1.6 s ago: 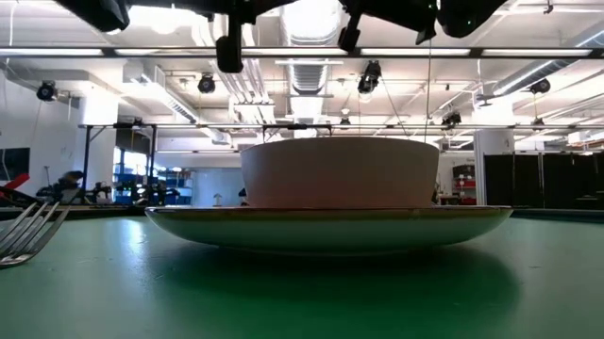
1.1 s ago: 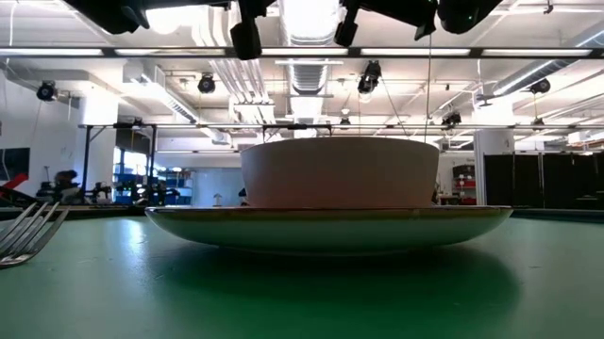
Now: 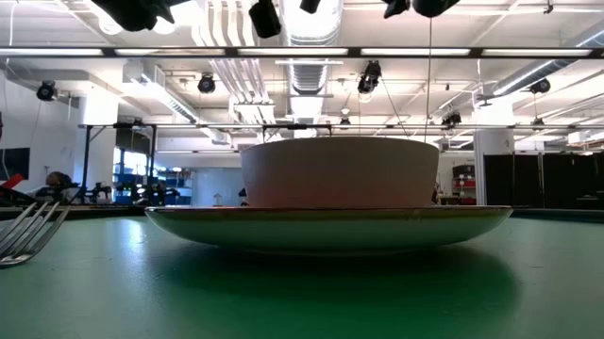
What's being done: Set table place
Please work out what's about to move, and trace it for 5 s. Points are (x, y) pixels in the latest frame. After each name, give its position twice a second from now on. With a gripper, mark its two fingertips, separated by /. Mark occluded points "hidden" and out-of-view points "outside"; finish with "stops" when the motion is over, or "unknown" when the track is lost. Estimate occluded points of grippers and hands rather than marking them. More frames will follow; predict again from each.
metal spoon: hidden hidden hidden hidden hidden hidden hidden hidden (206, 89) (230, 100) (240, 107)
robot's left gripper: outside outside outside outside outside outside outside outside (125, 14)/(125, 14) (168, 44)/(168, 44) (185, 59)/(185, 58)
robot's right gripper: outside outside outside outside outside outside (372, 47)/(374, 60) (364, 50)/(364, 50) (346, 31)/(346, 31) (331, 60)/(331, 60) (305, 128)/(305, 129)

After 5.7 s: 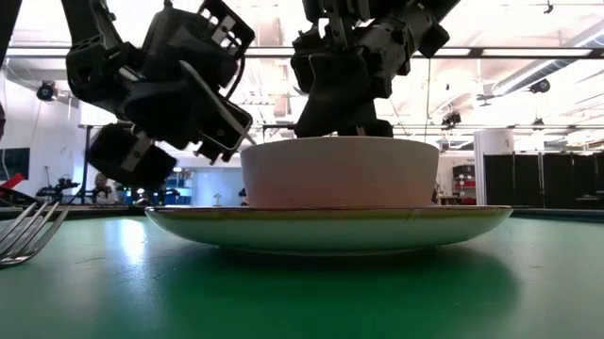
metal spoon: (245, 135) (262, 148) (278, 162) (294, 176) stops
metal fork: (26, 237) (26, 237) (26, 237) (26, 237) (26, 237) (26, 237) (26, 237) (26, 237) (26, 237) (26, 237) (60, 208)
robot's left gripper: (197, 86)/(215, 59) (207, 109)/(223, 84) (211, 118)/(223, 97) (207, 106)/(214, 86) (77, 93)/(102, 62) outside/(50, 125) outside/(27, 172) outside outside outside outside
robot's right gripper: (303, 135)/(303, 136) (304, 135)/(304, 135) (309, 124)/(309, 124) (311, 84)/(311, 84) (358, 87)/(358, 87) (365, 96)/(368, 100) (379, 103)/(385, 110) stops

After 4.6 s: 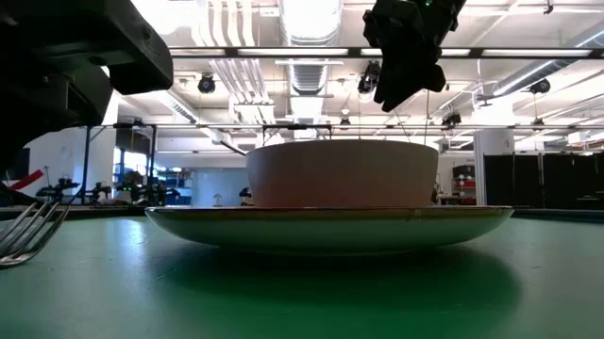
metal fork: (26, 237) (73, 193) (138, 118) (225, 13) (279, 16) (321, 4) (328, 6) (331, 7) (351, 16) (443, 66) (536, 137)
robot's left gripper: outside outside (100, 120)/(100, 120) (227, 1)/(227, 1) (278, 12)/(278, 12) outside outside outside (281, 23)/(297, 4) (276, 28)/(296, 0) (272, 38)/(292, 11)
robot's right gripper: (379, 103)/(386, 110) (381, 104)/(385, 109) (387, 106)/(391, 111) (340, 28)/(343, 40) outside/(327, 17) (321, 3)/(330, 25) (328, 18)/(332, 27) (330, 24)/(330, 24) (348, 25)/(348, 26) (483, 60)/(483, 61) outside

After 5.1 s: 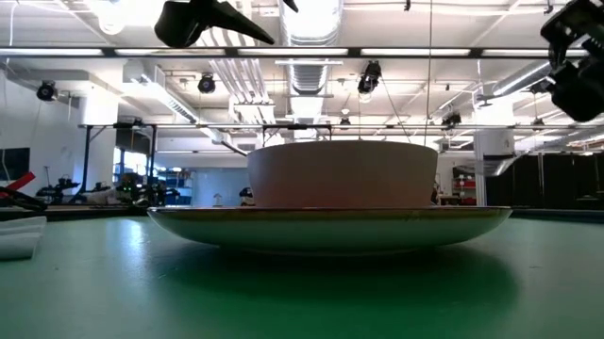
metal fork: (540, 148) (557, 196) (533, 224) (528, 223) (532, 228) (528, 233) (524, 234) stops
robot's left gripper: (272, 38)/(292, 11) (272, 39)/(292, 11) (272, 38)/(293, 9) (269, 43)/(290, 14) (269, 48)/(290, 19) (267, 51)/(288, 23) (268, 50)/(289, 22) (269, 49)/(290, 20) (269, 49)/(290, 21) (295, 2)/outside outside
robot's right gripper: outside outside outside (592, 257)/(593, 258) (561, 242)/(590, 263) (561, 201)/(596, 228) (571, 215)/outside (558, 226)/(587, 248) (552, 225)/(582, 250) (475, 74)/(484, 105) outside

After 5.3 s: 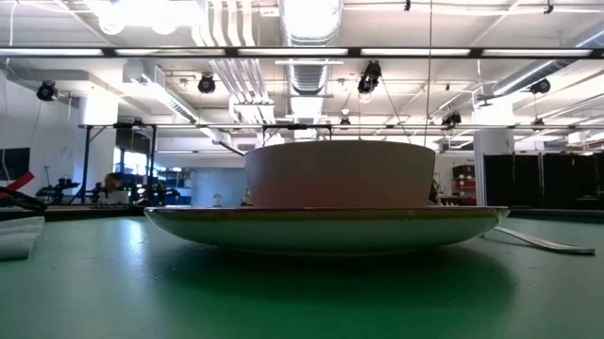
robot's left gripper: outside outside outside outside outside (154, 23)/outside (156, 26)/(143, 2) stops
robot's right gripper: outside outside outside outside (502, 3)/(490, 19) (480, 57)/(474, 69) stops

